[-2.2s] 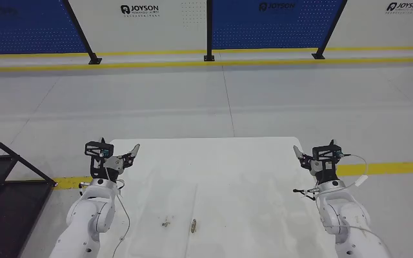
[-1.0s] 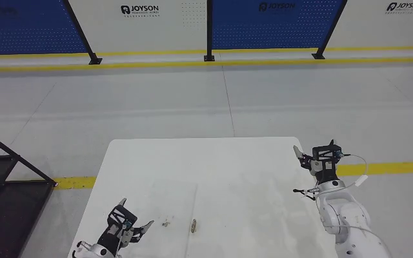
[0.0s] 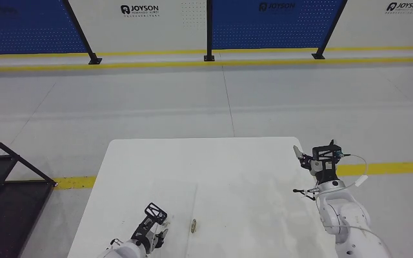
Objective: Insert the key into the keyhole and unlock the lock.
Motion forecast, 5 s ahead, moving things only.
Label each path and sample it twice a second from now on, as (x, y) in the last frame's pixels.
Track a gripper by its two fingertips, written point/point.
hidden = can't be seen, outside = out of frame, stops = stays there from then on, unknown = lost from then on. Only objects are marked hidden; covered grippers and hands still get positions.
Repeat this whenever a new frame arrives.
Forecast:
small silver key: (166, 224) (166, 224) hidden hidden hidden hidden hidden (157, 217) stops
left gripper: (150, 217)/(168, 229) (158, 218)/(169, 224) (162, 220)/(170, 224) (165, 221)/(169, 224) (165, 220)/(168, 222) (165, 216)/(168, 218) (161, 214)/(163, 216) (156, 215)/(157, 217) stops
right gripper: (294, 146)/(333, 139) (294, 146)/(333, 139) (294, 146)/(333, 139) (294, 146)/(333, 139) (294, 146)/(333, 139) (294, 146)/(333, 139) (281, 154)/(318, 145) (253, 174)/(285, 158) (210, 213)/(232, 188) (198, 231)/(217, 200) (191, 240)/(207, 208)

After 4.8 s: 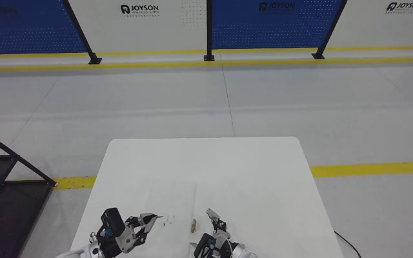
small silver key: (157, 217) (157, 217) (157, 217) (157, 217) (157, 217) (157, 217) (157, 217) (157, 217) (162, 213) (167, 209) (173, 204)
brass padlock: (194, 226) (194, 226) (194, 225) (195, 221) (195, 221) (196, 219) (196, 218) (196, 219) (199, 212) (202, 205) (203, 202)
left gripper: (156, 215)/(157, 217) (156, 215)/(157, 217) (156, 215)/(157, 217) (156, 215)/(157, 217) (156, 215)/(157, 217) (156, 215)/(157, 217) (156, 215)/(157, 217) (156, 215)/(157, 217) (160, 211)/(161, 213) (163, 207)/(165, 209) (167, 202)/(169, 204)
right gripper: (190, 243)/(208, 209) (191, 235)/(206, 206) (193, 231)/(209, 203) (196, 228)/(213, 201) (189, 227)/(205, 204) (190, 221)/(199, 207) (192, 219)/(197, 210) (193, 215)/(196, 213) (196, 209)/(199, 207) (199, 203)/(203, 201) (201, 200)/(204, 198)

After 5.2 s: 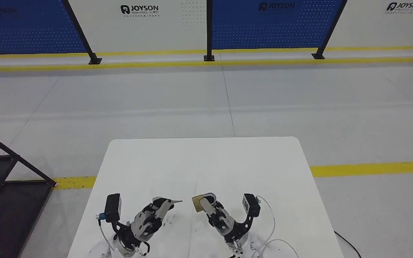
small silver key: (175, 202) (183, 200) (188, 198) (189, 196) (189, 195) (191, 193) (192, 193) (193, 194) (194, 196) stops
brass padlock: (203, 202) (209, 193) (209, 191) (208, 191) (208, 190) (207, 190) (206, 191) (205, 192) (206, 194) stops
left gripper: (169, 200)/(171, 201) (177, 199)/(178, 200) (181, 197)/(182, 197) (183, 195)/(184, 196) (183, 194)/(184, 195) (184, 193)/(186, 193) (185, 191)/(187, 193) (187, 191)/(189, 194) (188, 194)/(190, 196) (190, 197)/(192, 198) (191, 197)/(193, 198)
right gripper: (201, 199)/(205, 197) (209, 190)/(211, 189) (209, 188)/(211, 187) (208, 188)/(210, 187) (207, 187)/(210, 186) (206, 187)/(209, 187) (205, 188)/(207, 187) (203, 189)/(206, 188) (204, 190)/(207, 190) stops

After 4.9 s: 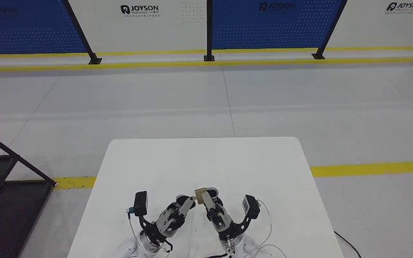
small silver key: (196, 198) (197, 198) (196, 199) (195, 199) (194, 199) (194, 200) (196, 198) (191, 199) (178, 206) (171, 220) (175, 221)
brass padlock: (206, 195) (206, 195) (205, 195) (204, 195) (204, 195) (204, 195) (206, 194) (200, 195) (184, 200) (175, 212) (179, 213)
left gripper: (191, 197)/(193, 198) (192, 197)/(194, 199) (193, 199)/(195, 201) (191, 199)/(193, 201) (189, 198)/(192, 201) (189, 199)/(192, 202) (184, 197)/(193, 206) (163, 194)/(180, 213) (128, 192)/(148, 219) (120, 191)/(141, 220) (120, 191)/(141, 219)
right gripper: (204, 192)/(207, 192) (203, 192)/(206, 191) (203, 192)/(206, 191) (202, 193)/(205, 191) (201, 193)/(205, 191) (201, 193)/(205, 191) (203, 192)/(206, 191) (197, 193)/(201, 192) (181, 199)/(185, 196) (172, 213)/(177, 207) (166, 220)/(183, 205)

